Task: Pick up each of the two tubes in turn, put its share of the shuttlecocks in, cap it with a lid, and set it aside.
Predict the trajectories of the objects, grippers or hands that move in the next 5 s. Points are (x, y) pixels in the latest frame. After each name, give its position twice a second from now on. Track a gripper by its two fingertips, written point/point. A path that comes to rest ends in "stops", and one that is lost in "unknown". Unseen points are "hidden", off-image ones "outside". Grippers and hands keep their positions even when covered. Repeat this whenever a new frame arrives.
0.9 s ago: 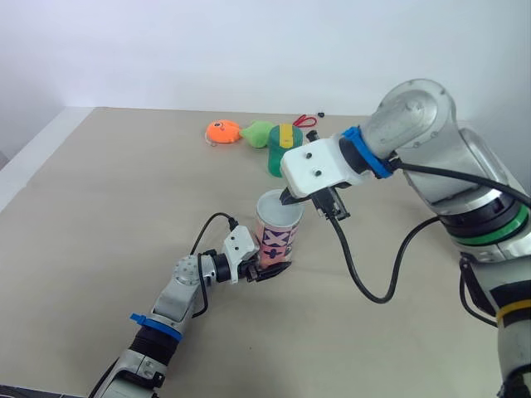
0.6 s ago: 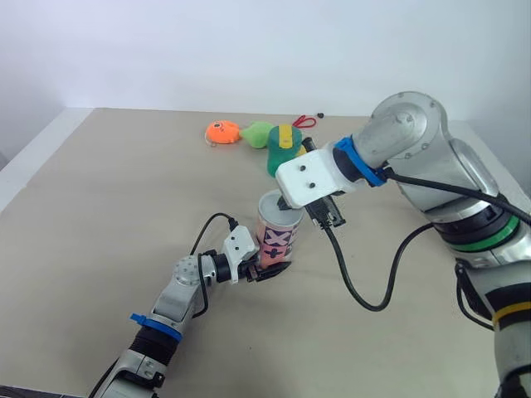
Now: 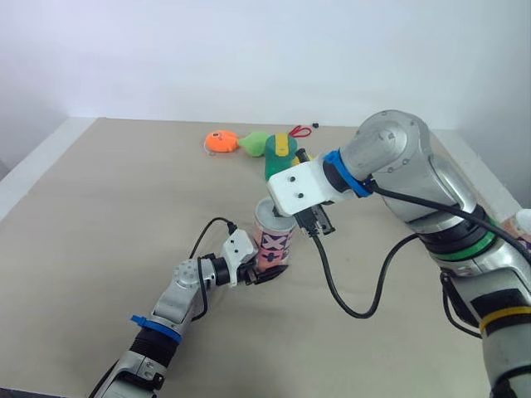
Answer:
pink shuttlecock tube with white lid: (274, 235) (270, 240) (269, 242) (271, 239) (271, 237) (270, 234) (268, 232) (279, 231) (338, 208) (429, 210) (434, 215)
left gripper: (277, 242)/(288, 265) (275, 246)/(286, 269) (273, 249)/(284, 271) (275, 247)/(287, 270) (262, 246)/(273, 273) (246, 245)/(255, 278) (246, 250)/(254, 286) (246, 238)/(256, 274) (242, 199)/(255, 235) (274, 203)/(289, 239) (265, 211)/(281, 244)
right gripper: (273, 211)/(275, 216) (269, 215)/(271, 220) (266, 219)/(269, 224) (267, 218)/(269, 222) (274, 228)/(270, 243) (281, 241)/(273, 269) (284, 243)/(269, 276) (281, 237)/(264, 266) (332, 220)/(309, 233) (418, 224)/(390, 228) (421, 234)/(386, 240)

